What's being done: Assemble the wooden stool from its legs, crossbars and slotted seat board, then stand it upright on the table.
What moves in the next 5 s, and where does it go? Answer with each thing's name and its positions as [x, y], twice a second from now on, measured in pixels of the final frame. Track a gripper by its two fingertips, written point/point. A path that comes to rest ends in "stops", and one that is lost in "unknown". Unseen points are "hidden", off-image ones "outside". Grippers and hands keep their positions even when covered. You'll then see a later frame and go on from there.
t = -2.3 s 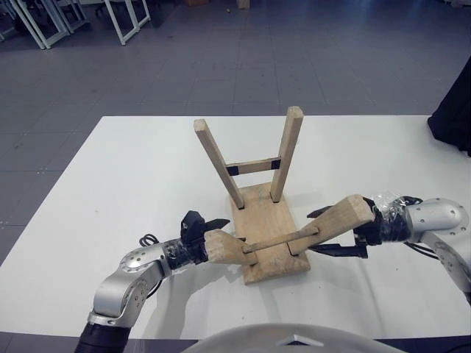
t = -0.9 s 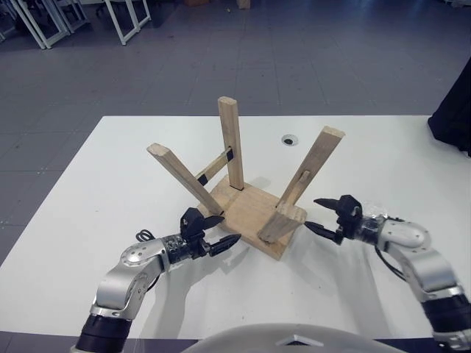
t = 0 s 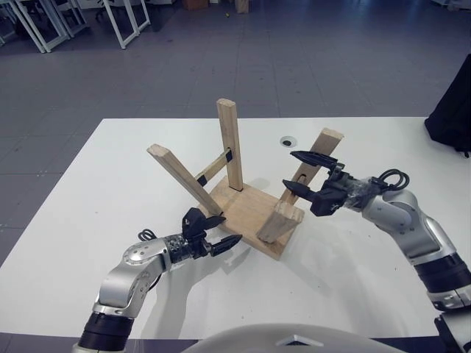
wooden stool: [247, 191] [246, 190] [244, 190] [249, 185] [255, 185] [256, 185] [257, 180] [258, 176] [250, 180] stops
left gripper: [226, 218]/[243, 236] [244, 207]/[259, 235] [263, 195]/[274, 235] [271, 180]/[281, 218] [277, 179]/[288, 218] [278, 179]/[287, 217] [268, 174]/[279, 210] [230, 164]/[246, 193] [169, 157]/[191, 176] [182, 173]/[203, 196] [178, 160]/[200, 179]
right gripper: [283, 181]/[290, 153] [304, 146]/[300, 140] [326, 110]/[310, 128] [317, 126]/[302, 145] [323, 139]/[308, 159] [323, 144]/[308, 166] [319, 151]/[306, 176] [310, 169]/[300, 194] [288, 205]/[288, 237] [301, 168]/[291, 185] [293, 160]/[286, 177]

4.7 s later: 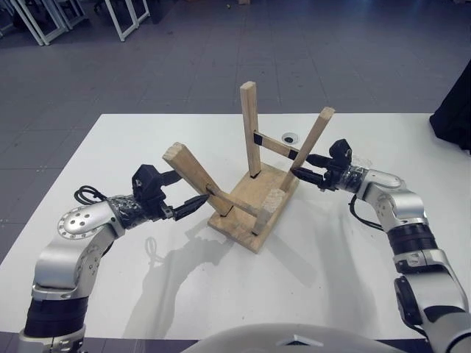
wooden stool: [250, 180] [248, 181] [242, 179] [241, 179] [242, 179] [263, 213] [276, 238] [272, 238] [282, 241] [284, 241] [278, 238]
left gripper: [188, 171]/[209, 196] [171, 152]/[194, 168] [168, 185]/[188, 204] [194, 191]/[208, 214] [209, 200]/[219, 216] [222, 233]/[230, 246] [220, 257]/[225, 267] [191, 257]/[197, 273] [200, 268]/[209, 299] [191, 203]/[208, 220] [203, 190]/[218, 208]
right gripper: [302, 157]/[290, 170] [288, 162]/[283, 182] [297, 194]/[292, 217] [289, 204]/[282, 228] [286, 209]/[280, 226] [307, 238]/[304, 251] [323, 256]/[320, 267] [327, 232]/[326, 239] [314, 141]/[311, 156] [305, 234]/[317, 263] [293, 260]/[304, 293]

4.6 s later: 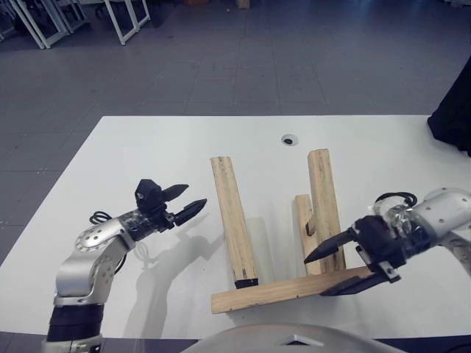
wooden stool: [284, 241] [276, 238] [271, 234] [273, 232] [269, 232] [255, 239] [245, 233] [238, 231] [235, 230] [241, 219] [255, 208]
left gripper: [188, 185]/[207, 199] [207, 192]/[221, 211] [212, 195]/[223, 217] [210, 212]/[216, 238] [241, 207]/[244, 235] [232, 222]/[239, 252] [220, 219]/[229, 247] [211, 218]/[221, 246] [208, 218]/[219, 252] [194, 214]/[206, 255] [178, 222]/[190, 262]
right gripper: [304, 262]/[319, 294] [291, 260]/[301, 292] [282, 262]/[290, 294] [283, 264]/[294, 295] [281, 261]/[293, 290] [275, 255]/[286, 285] [268, 246]/[275, 275] [263, 241]/[267, 271] [259, 240]/[264, 270] [261, 229]/[262, 257] [273, 212]/[271, 238]

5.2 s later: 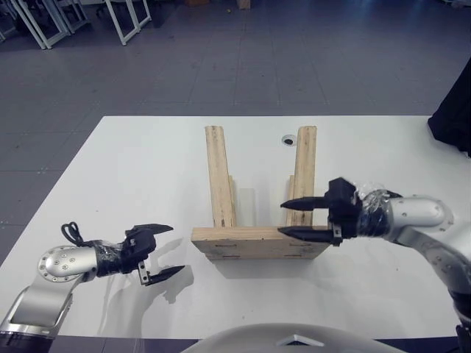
wooden stool: [263, 204] [263, 204] [263, 204] [264, 203] [266, 202] [268, 201] [264, 191] [277, 160] [269, 122] [277, 133] [288, 145]
left gripper: [174, 229]/[185, 266] [188, 232]/[198, 264] [203, 235]/[211, 261] [212, 239]/[219, 260] [214, 242]/[220, 261] [216, 245]/[220, 263] [209, 244]/[216, 259] [189, 196]/[196, 204] [185, 153]/[186, 143] [189, 162]/[190, 153] [187, 160]/[190, 152]
right gripper: [280, 205]/[277, 229] [292, 217]/[290, 240] [305, 228]/[303, 250] [314, 236]/[312, 256] [317, 237]/[315, 256] [320, 238]/[318, 255] [335, 232]/[333, 248] [353, 211]/[348, 217] [343, 162]/[347, 143] [338, 147]/[341, 124] [344, 151]/[346, 130]

